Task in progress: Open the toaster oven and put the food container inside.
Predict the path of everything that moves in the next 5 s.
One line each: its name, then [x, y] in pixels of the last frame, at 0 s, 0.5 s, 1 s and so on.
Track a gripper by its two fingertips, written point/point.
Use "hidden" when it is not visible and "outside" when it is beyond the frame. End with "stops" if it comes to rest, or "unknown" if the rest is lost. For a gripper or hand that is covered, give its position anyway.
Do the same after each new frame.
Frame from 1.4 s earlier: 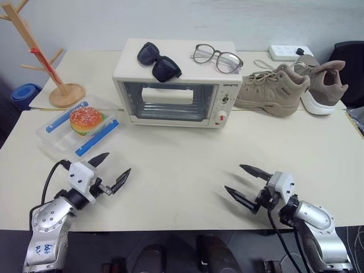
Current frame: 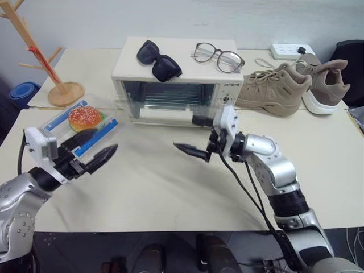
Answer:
glass toaster oven door with white handle: [167, 112] [168, 129] [167, 143] [167, 146] [175, 146] [170, 146] [168, 146] [174, 147] [172, 146] [169, 146] [174, 147]
clear food container with blue clips and burger: [79, 128] [79, 128] [79, 128] [79, 128] [89, 126] [82, 130] [76, 135] [99, 131] [152, 131] [169, 135] [176, 135]
left gripper: [97, 129]/[118, 144] [117, 108]/[122, 112] [139, 141]/[140, 143] [88, 151]/[104, 157] [47, 145]/[53, 149] [44, 140]/[46, 145] [46, 146]/[48, 151] [64, 130]/[65, 134] [117, 125]/[117, 129] [127, 114]/[128, 117] [144, 148]/[146, 150]
right gripper: [183, 117]/[173, 143] [189, 140]/[184, 169] [226, 155]/[219, 184] [231, 141]/[222, 171] [217, 133]/[208, 164] [215, 133]/[206, 164] [215, 134]/[204, 164] [229, 137]/[218, 166] [234, 137]/[220, 166] [226, 148]/[216, 172] [207, 163]/[205, 169]

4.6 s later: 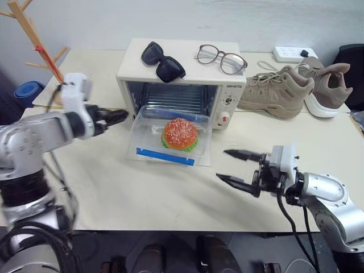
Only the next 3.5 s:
glass toaster oven door with white handle: [169, 146] [175, 147] [171, 146] [170, 146] [168, 146] [168, 138] [169, 118] [169, 102]
clear food container with blue clips and burger: [171, 135] [177, 135] [173, 109] [171, 108] [168, 107] [168, 106] [169, 104] [168, 103]
left gripper: [126, 111]/[128, 114] [149, 157]/[150, 159] [152, 130]/[154, 131] [135, 142]/[139, 154] [118, 153]/[124, 177] [109, 157]/[117, 185] [103, 153]/[115, 178] [98, 154]/[113, 177]
right gripper: [224, 151]/[216, 174] [203, 167]/[202, 168] [196, 135]/[196, 136] [209, 145]/[209, 146] [222, 154]/[222, 156] [217, 152]/[216, 156] [218, 134]/[216, 144] [222, 126]/[217, 143]

